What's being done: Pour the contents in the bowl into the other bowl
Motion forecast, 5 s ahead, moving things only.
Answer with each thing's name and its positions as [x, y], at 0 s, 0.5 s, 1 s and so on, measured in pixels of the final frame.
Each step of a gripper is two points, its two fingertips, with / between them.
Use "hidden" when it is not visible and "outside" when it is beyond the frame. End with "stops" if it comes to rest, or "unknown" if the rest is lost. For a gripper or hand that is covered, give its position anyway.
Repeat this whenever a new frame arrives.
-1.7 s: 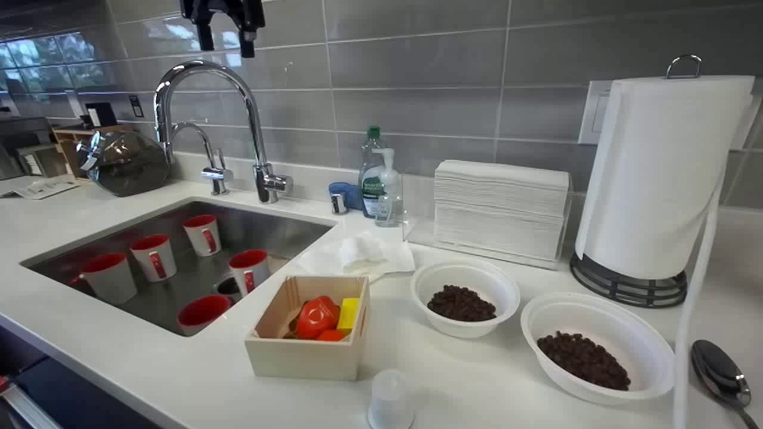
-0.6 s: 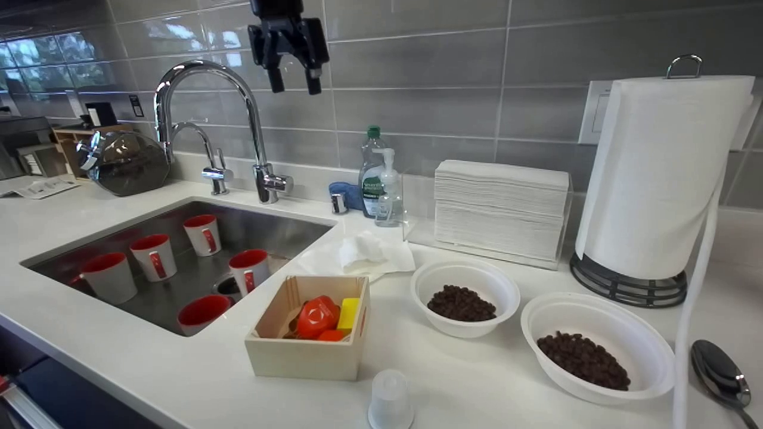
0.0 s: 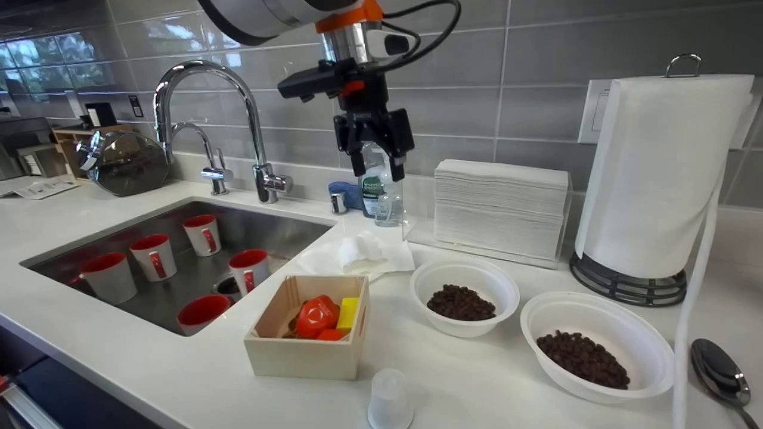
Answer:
white plastic bowl: [465, 297] [465, 297] [465, 297] [465, 297] [469, 297] [473, 285] [472, 259] [483, 237] [519, 226] [555, 231] [591, 236]
dark coffee beans: [461, 304] [461, 304] [461, 304] [461, 304] [464, 304] [466, 292] [464, 268] [474, 247] [508, 238] [544, 245] [579, 253]
gripper: [398, 177]/[362, 174] [421, 227]/[383, 221] [435, 264]/[397, 252] [450, 293]/[413, 279] [445, 287]/[432, 282] [443, 278]/[443, 278] [448, 245]/[448, 245] [447, 211]/[447, 211] [493, 198]/[493, 198] [522, 212]/[522, 212] [552, 205]/[552, 205]

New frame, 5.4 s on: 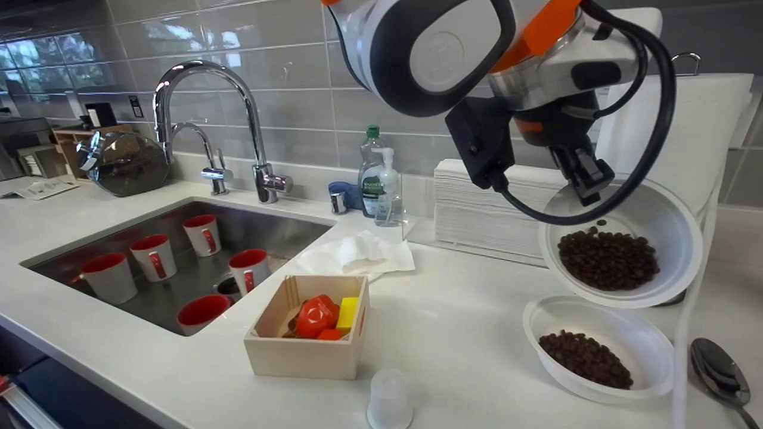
white plastic bowl: [620, 241] [641, 225] [663, 209] [666, 178] [668, 170] [671, 166] [673, 130] [674, 93] [669, 67] [668, 89] [667, 107]
dark coffee beans: [608, 259] [631, 249] [653, 240] [658, 220] [656, 220] [656, 215] [652, 200] [615, 288] [591, 351] stops
gripper: [588, 199]/[588, 199] [601, 182]/[601, 182] [614, 166]/[614, 166] [612, 136]/[612, 136] [608, 140]/[608, 140] [607, 143]/[607, 143] [612, 105]/[612, 105] [610, 79]/[610, 79] [599, 54]/[599, 54] [595, 79]/[595, 79] [601, 99]/[601, 99]

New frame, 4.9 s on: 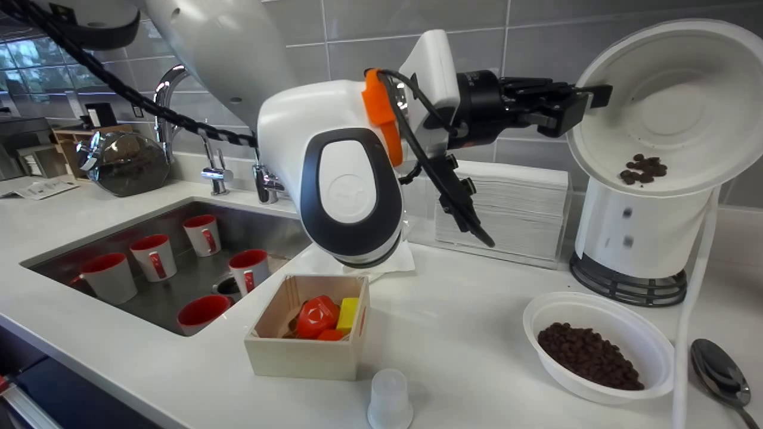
white plastic bowl: [668, 107] [663, 103] [659, 85] [662, 101] [674, 92] [669, 117] [617, 157] [529, 196] [469, 230] [460, 260] [456, 294]
gripper: [600, 99]/[600, 99] [593, 95]/[593, 95] [585, 79]/[585, 79] [590, 83]/[590, 83] [603, 92]/[603, 92] [612, 89]/[612, 89] [578, 143]/[578, 143] [498, 180]/[498, 180] [453, 207]/[453, 207] [443, 236]/[443, 236] [447, 266]/[447, 266]

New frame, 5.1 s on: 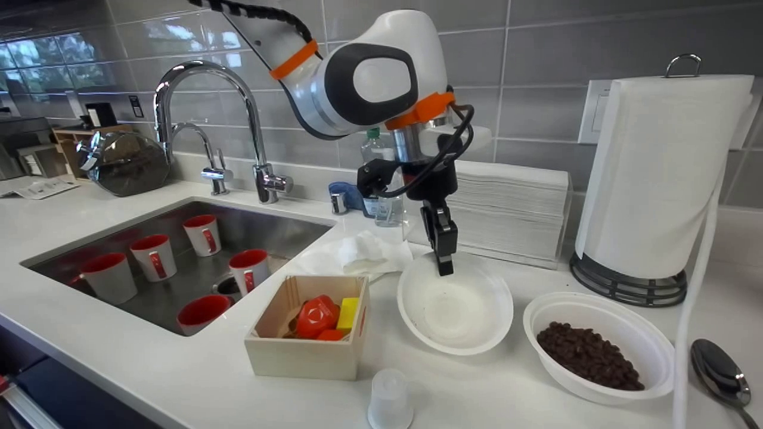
white plastic bowl: [600, 348] [600, 348] [600, 348] [600, 348] [600, 348] [600, 348] [598, 356] [607, 356] [576, 323] [541, 286] [507, 250]
dark coffee beans: [589, 355] [589, 355] [589, 355] [589, 355] [589, 355] [589, 356] [588, 365] [593, 367] [563, 331] [530, 293] [497, 255]
gripper: [445, 273]/[445, 273] [447, 284]/[438, 269] [486, 235]/[468, 216] [531, 260]/[508, 239] [561, 330]/[535, 299] [561, 313]/[543, 292] [566, 330]/[564, 327] [585, 331]/[585, 331] [565, 293]/[565, 293] [557, 265]/[557, 265] [493, 236]/[493, 236]

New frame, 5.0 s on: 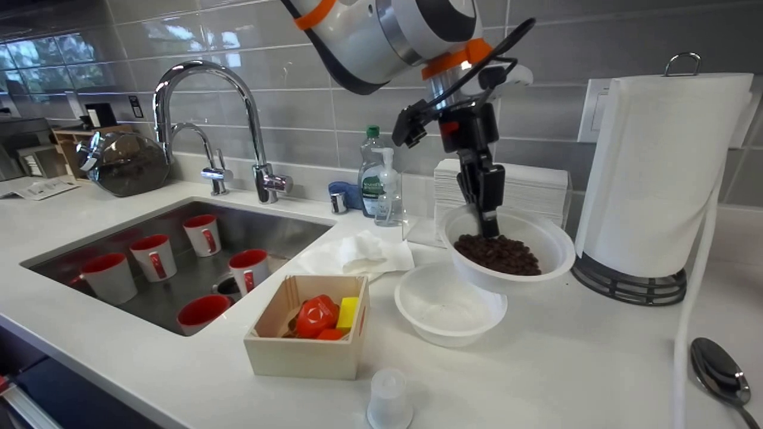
white plastic bowl: [451, 305] [451, 305] [451, 305] [452, 305] [450, 296] [446, 283] stops
white plastic bowl: [507, 250] [463, 264] [457, 275] [455, 292] [451, 290] [446, 278] stops
dark coffee beans: [497, 255] [455, 271] [450, 279] [451, 299] [448, 298] [444, 283] stops
gripper: [493, 236]/[493, 236] [448, 254]/[448, 254] [449, 258]/[449, 258] [450, 270]/[446, 268] [452, 268]/[437, 259] [461, 229]/[443, 221] [459, 224]/[441, 216] [437, 270]/[423, 242] [401, 332]/[393, 284] [408, 380]/[401, 323] [403, 412]/[398, 349]

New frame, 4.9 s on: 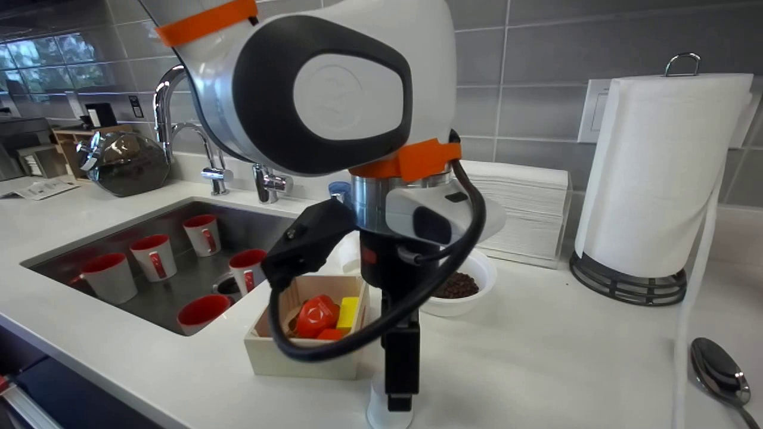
small translucent plastic cup: [390, 402] [388, 401] [374, 393] [374, 393] [374, 393] [374, 393] [374, 393] [374, 393] [374, 393] [376, 388] [378, 344]
gripper: [403, 405]/[398, 343] [408, 422]/[404, 374] [406, 408]/[406, 403] [413, 419]/[413, 405] [430, 416]/[424, 360] [401, 386]/[398, 330] [376, 396]/[379, 339] [374, 401]/[379, 343] [370, 413]/[377, 359] [380, 403]/[383, 381] [386, 362]/[387, 342]

